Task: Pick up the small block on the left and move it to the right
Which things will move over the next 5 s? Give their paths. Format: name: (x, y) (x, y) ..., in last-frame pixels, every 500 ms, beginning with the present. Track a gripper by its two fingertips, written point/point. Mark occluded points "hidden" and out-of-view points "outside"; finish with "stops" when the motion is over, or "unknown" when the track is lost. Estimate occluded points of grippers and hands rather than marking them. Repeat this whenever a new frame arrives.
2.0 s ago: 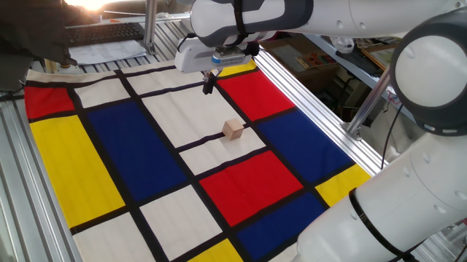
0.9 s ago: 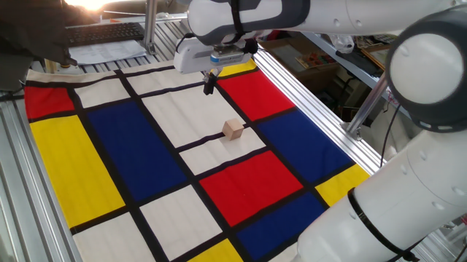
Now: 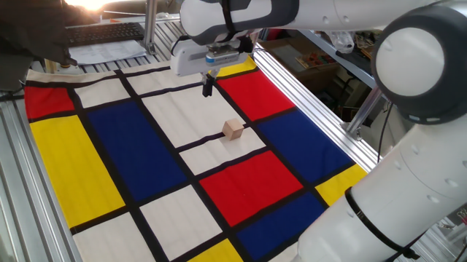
gripper: (208, 95)/(208, 95) (210, 98)/(210, 98) (219, 99)/(219, 99) (228, 100)/(228, 100) (234, 104)/(234, 104) (231, 111)/(231, 111) (232, 115)/(232, 115) stops

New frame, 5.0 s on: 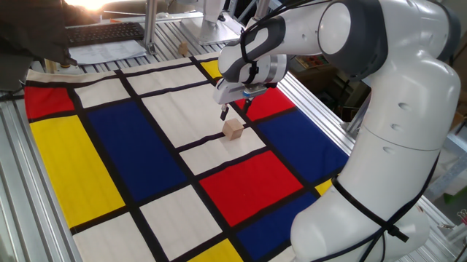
gripper: (234, 116)/(234, 116) (243, 112)/(224, 119) (243, 108)/(225, 114) (242, 113)/(224, 119) (241, 119)/(222, 126) (241, 123)/(223, 129) stops

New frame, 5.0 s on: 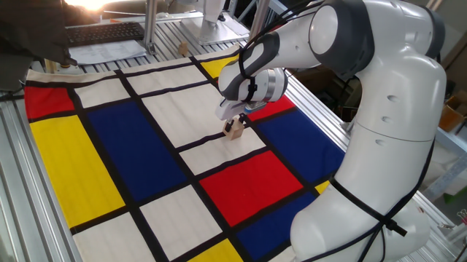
small wooden cube: (233, 129) (233, 129) (234, 124) (228, 122) (218, 126) (206, 132) (196, 140) (191, 144) stops
gripper: (242, 125)/(225, 133) (238, 126)/(228, 131) (238, 122)/(229, 125) (231, 120)/(222, 123) (223, 121)/(213, 124) (212, 129)/(201, 132) (201, 138)/(188, 142) (198, 141)/(185, 145) stops

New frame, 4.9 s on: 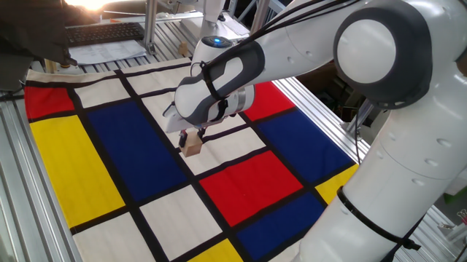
gripper: (197, 142)/(184, 145) (197, 141)/(184, 145) (197, 141)/(184, 145) (197, 141)/(184, 145) (197, 142)/(184, 145) (197, 142)/(184, 145) (197, 142)/(184, 145) (203, 140)/(178, 147) (203, 140)/(178, 148) (201, 135)/(176, 142) (208, 124)/(182, 131)

